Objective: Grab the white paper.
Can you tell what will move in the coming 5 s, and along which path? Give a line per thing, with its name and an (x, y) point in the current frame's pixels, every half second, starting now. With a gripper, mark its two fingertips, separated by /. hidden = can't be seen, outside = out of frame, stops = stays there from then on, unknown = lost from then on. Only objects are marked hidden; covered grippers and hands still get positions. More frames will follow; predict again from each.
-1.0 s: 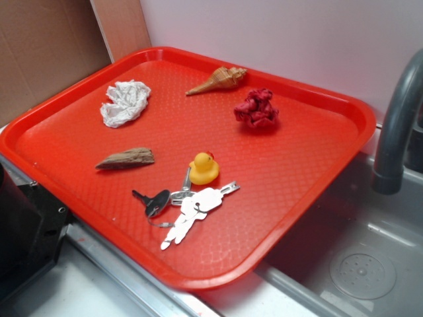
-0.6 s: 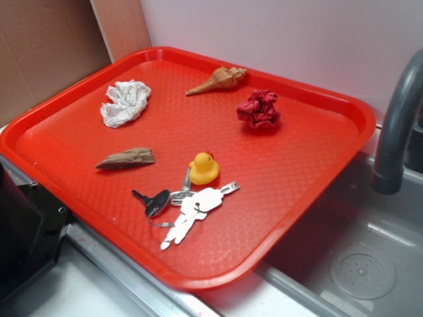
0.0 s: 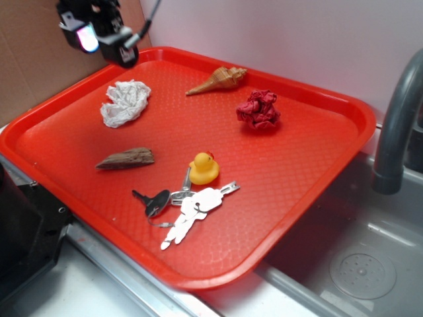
crumpled white paper: (125, 104) (125, 104) (125, 104) (137, 101) (146, 96) (147, 96) (147, 96) (147, 96) (147, 96) (147, 96) (146, 99)
robot's right gripper: (90, 50)/(123, 60) (79, 81)/(106, 98) (88, 88)/(115, 106) (133, 101)/(156, 124) (132, 108)/(144, 120) (60, 63)/(69, 68) (64, 57)/(81, 65) (58, 52)/(90, 67) (110, 73)/(140, 89) (136, 100)/(165, 117) (130, 120)/(151, 133)

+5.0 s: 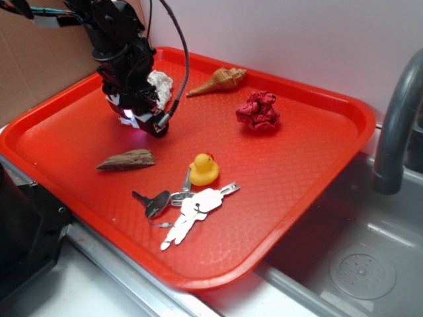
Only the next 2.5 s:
robot's right gripper: (130, 120)/(151, 133) (113, 143)/(122, 149) (60, 77)/(71, 81) (47, 43)/(75, 49) (98, 72)/(144, 73) (137, 98)/(177, 102)

